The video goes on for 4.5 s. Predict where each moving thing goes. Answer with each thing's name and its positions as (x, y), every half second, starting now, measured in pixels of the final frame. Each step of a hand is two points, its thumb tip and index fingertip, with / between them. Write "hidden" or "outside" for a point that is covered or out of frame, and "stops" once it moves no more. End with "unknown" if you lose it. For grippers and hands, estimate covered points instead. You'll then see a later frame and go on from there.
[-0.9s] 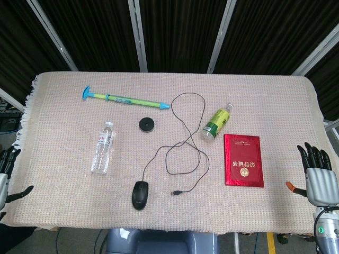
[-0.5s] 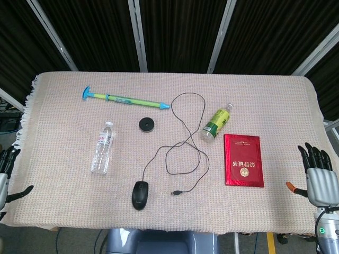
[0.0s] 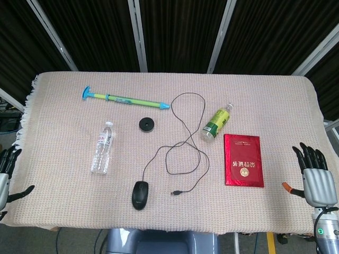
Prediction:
black USB plug of mouse cable: (176, 193) (176, 193) (176, 193) (176, 193) (176, 193) (176, 193) (176, 193) (176, 193) (176, 193) (177, 182)
right robot hand: (283, 183)/(293, 147) (261, 174)/(264, 148) (221, 176)/(220, 157) (194, 184)/(190, 165) (181, 192)/(177, 175) (178, 196)/(176, 182) (179, 197)/(178, 185) (178, 197)/(178, 188) (177, 195)/(177, 190) (177, 184)/(179, 180)

